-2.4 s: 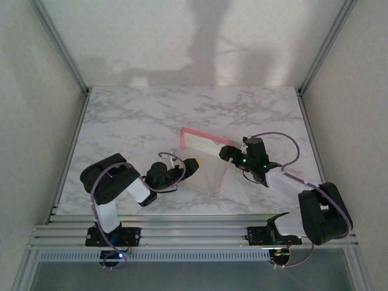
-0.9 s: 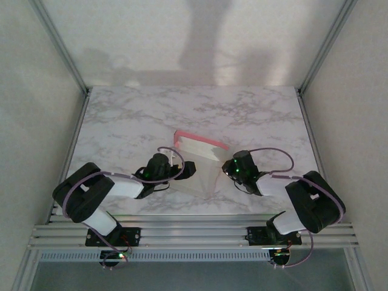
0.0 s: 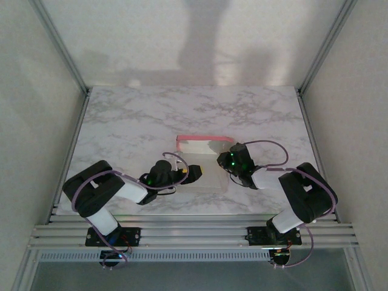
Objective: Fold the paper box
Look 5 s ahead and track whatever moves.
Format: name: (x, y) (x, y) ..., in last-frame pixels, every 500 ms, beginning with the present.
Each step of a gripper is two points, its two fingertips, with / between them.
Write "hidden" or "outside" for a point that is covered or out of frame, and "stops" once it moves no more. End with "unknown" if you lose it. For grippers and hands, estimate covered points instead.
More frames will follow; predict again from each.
robot's left gripper: (189, 172)/(202, 170) (190, 172)/(202, 169) (191, 171)/(203, 169) (191, 171)/(203, 169) (191, 171)/(203, 169) (193, 171)/(204, 168) (193, 171)/(205, 168) (194, 171)/(206, 168) (202, 159)/(211, 157) (202, 175)/(209, 175) (206, 182)/(212, 182)
robot's right gripper: (220, 158)/(222, 160) (223, 157)/(226, 160) (231, 152)/(240, 154) (229, 150)/(240, 149) (229, 145)/(238, 144) (230, 146)/(233, 145) (231, 146)/(231, 146) stops

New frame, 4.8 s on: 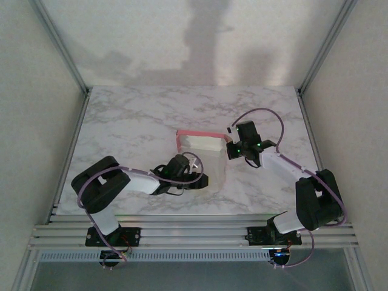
pink paper box: (201, 161) (204, 160) (204, 161) (205, 162) (205, 162) (203, 162) (196, 163) (192, 166) stops
robot's left gripper: (202, 183)/(209, 182) (212, 182)/(218, 182) (214, 183)/(220, 181) (215, 182)/(220, 181) (215, 182)/(221, 181) (213, 175)/(220, 173) (193, 148)/(200, 146) (170, 131)/(179, 128) (180, 129)/(189, 127) (185, 131)/(195, 130) (189, 132)/(198, 131)
robot's right gripper: (230, 148)/(230, 148) (227, 142)/(228, 142) (222, 144)/(223, 144) (222, 146)/(222, 145) (220, 145)/(220, 145) (217, 145)/(217, 145) (208, 144)/(208, 144) (200, 144)/(200, 144) stops

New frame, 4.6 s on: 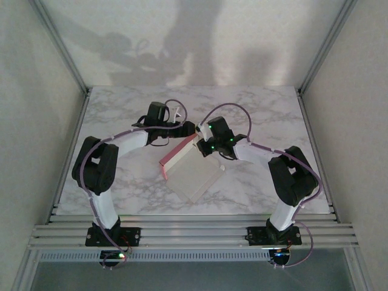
robot's right gripper: (199, 145)/(199, 145) (199, 146)/(200, 145) (200, 149)/(202, 148) (199, 153)/(205, 150) (203, 151)/(209, 149) (209, 150)/(213, 149) (203, 149)/(208, 149) (199, 148)/(203, 148) (195, 147)/(201, 145) (194, 143)/(200, 142) (194, 143)/(197, 142)

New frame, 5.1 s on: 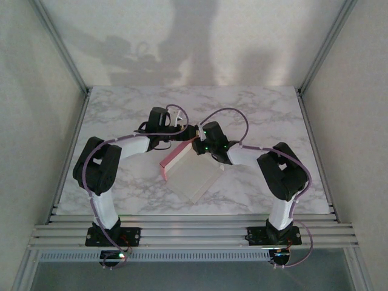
pink paper box: (191, 169) (189, 168) (189, 169) (189, 169) (190, 170) (189, 170) (189, 169) (188, 168) (187, 168) (186, 166) (179, 162)
robot's left gripper: (189, 133)/(198, 133) (189, 132)/(197, 132) (190, 133)/(198, 132) (190, 134)/(198, 133) (191, 134)/(198, 134) (187, 135)/(199, 133) (180, 130)/(194, 129) (173, 138)/(190, 141) (173, 147)/(188, 150) (172, 145)/(182, 146) (162, 150)/(170, 147)
robot's right gripper: (194, 142)/(197, 142) (196, 141)/(198, 140) (195, 142)/(201, 140) (197, 147)/(203, 145) (199, 149)/(206, 148) (202, 150)/(211, 148) (208, 156)/(218, 155) (204, 162)/(220, 162) (208, 169)/(223, 168) (208, 170)/(224, 169) (210, 166)/(225, 166)

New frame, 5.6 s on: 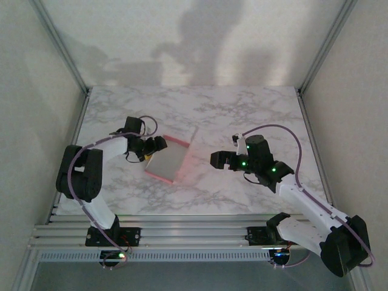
pink paper box: (172, 157) (171, 157) (180, 158) (203, 157) (227, 149) (237, 144) (238, 143) (238, 143) (239, 142) (235, 143) (221, 145)
robot's left gripper: (152, 155)/(165, 148) (147, 158)/(163, 151) (167, 171)/(183, 167) (184, 173)/(200, 166) (208, 171)/(224, 165) (223, 174)/(237, 173) (204, 154)/(220, 154) (206, 148)/(222, 146) (211, 147)/(227, 144) (212, 148)/(228, 145) (198, 155)/(214, 152)
robot's right gripper: (211, 158)/(227, 159) (211, 159)/(227, 160) (213, 158)/(229, 159) (225, 152)/(244, 153) (233, 152)/(254, 153) (233, 154)/(254, 155) (231, 152)/(252, 154) (246, 149)/(263, 157) (247, 147)/(262, 157) (241, 147)/(256, 156) (225, 150)/(241, 157)

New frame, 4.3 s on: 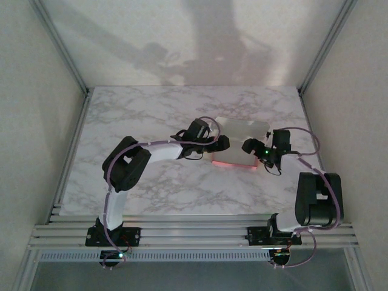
pink paper box: (239, 142) (229, 143) (209, 148) (201, 149) (201, 149) (201, 149) (201, 149) (201, 149) (200, 149) stops
robot's left gripper: (212, 147)/(228, 144) (206, 151)/(222, 148) (182, 159)/(199, 155) (169, 156)/(187, 153) (159, 140)/(178, 139) (164, 130)/(179, 136) (170, 132)/(182, 137) (172, 130)/(184, 135) stops
robot's right gripper: (245, 147)/(259, 157) (233, 148)/(249, 156) (211, 152)/(227, 158) (210, 152)/(227, 157) (221, 148)/(239, 146) (223, 138)/(236, 134) (224, 136)/(235, 132) (224, 134)/(233, 130) (223, 136)/(232, 132) (222, 136)/(229, 133) (223, 135)/(225, 135)

